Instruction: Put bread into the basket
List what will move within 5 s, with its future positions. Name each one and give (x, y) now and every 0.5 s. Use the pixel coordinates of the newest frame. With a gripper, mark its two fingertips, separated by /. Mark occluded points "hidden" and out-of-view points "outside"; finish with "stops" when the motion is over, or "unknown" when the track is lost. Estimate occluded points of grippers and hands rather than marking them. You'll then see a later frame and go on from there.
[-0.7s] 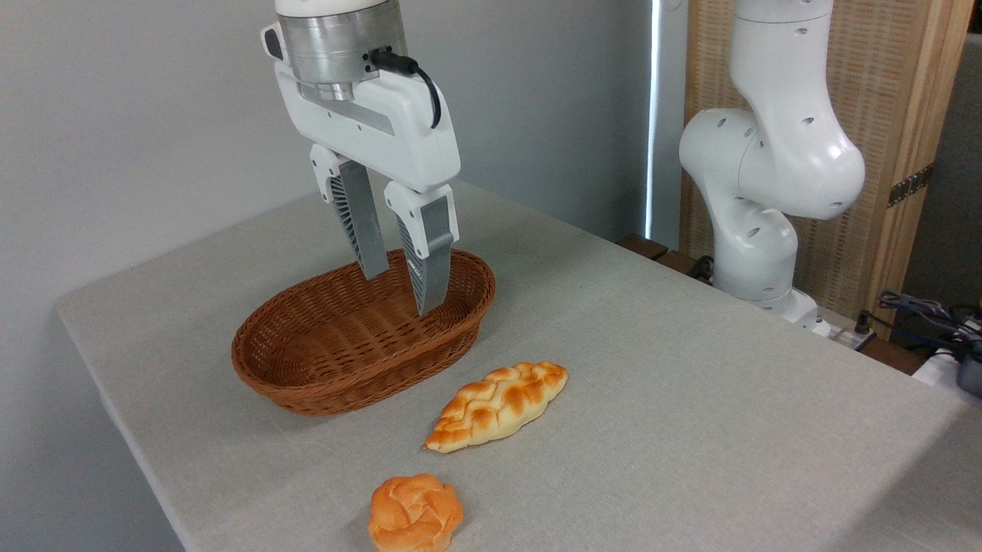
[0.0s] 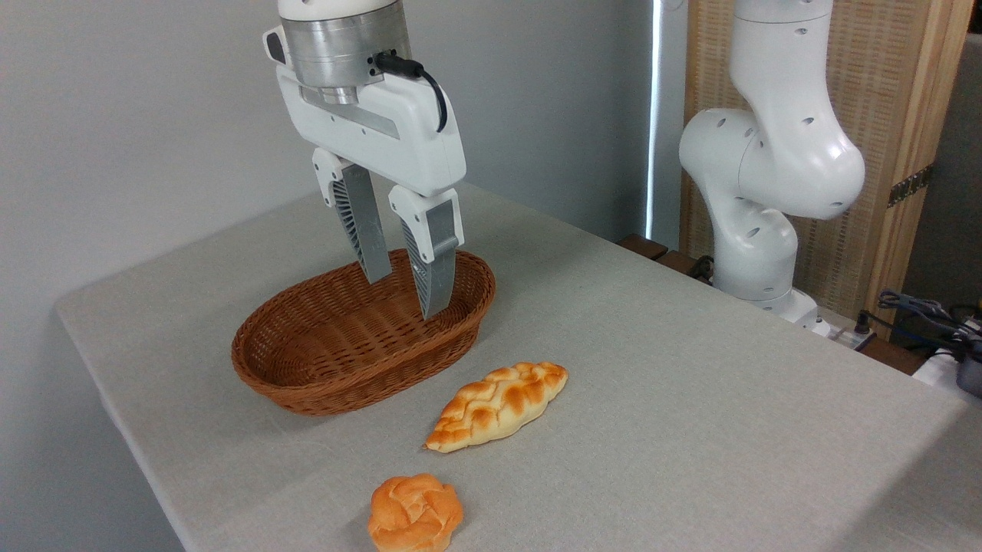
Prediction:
long braided bread: (497, 405) (497, 405) (497, 405) (497, 405) (497, 405) (497, 405) (497, 405) (496, 405) (486, 393) (461, 364) (436, 334)
robot gripper: (377, 282)/(430, 319) (415, 292)/(467, 328) (453, 301)/(505, 337) (485, 327)/(539, 363) (490, 356)/(541, 396) (480, 378)/(528, 414) (477, 388)/(526, 424) (480, 390)/(523, 423) (473, 378)/(509, 407) (450, 346)/(483, 373) (428, 314)/(456, 339)

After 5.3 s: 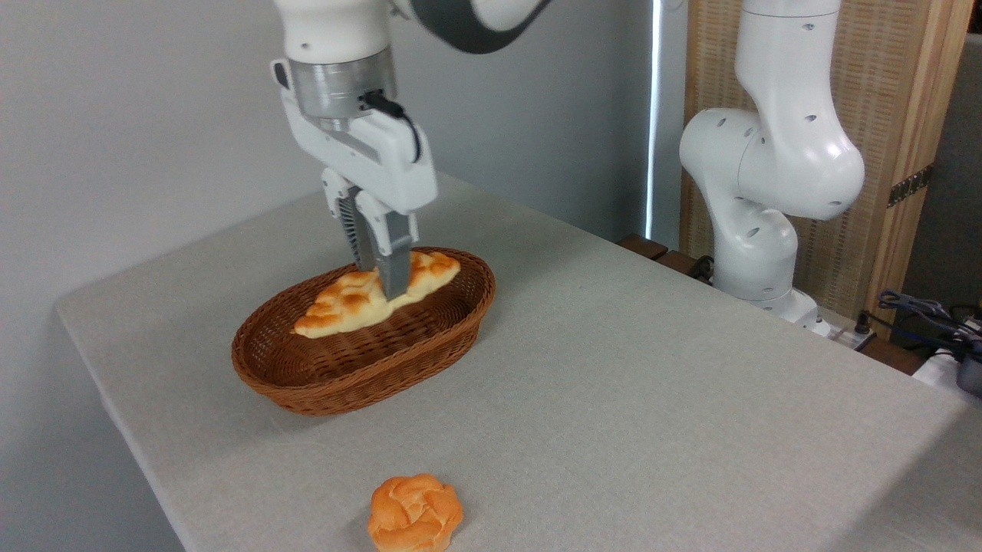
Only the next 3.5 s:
long braided bread: (376, 294) (353, 308) (358, 322) (365, 340) (373, 359) stops
robot gripper: (370, 278)/(393, 299) (350, 297)/(365, 317) (347, 296)/(371, 325) (333, 290)/(370, 324) (319, 284)/(368, 322) (333, 272)/(385, 310) (347, 260)/(401, 297) (356, 253)/(411, 290)

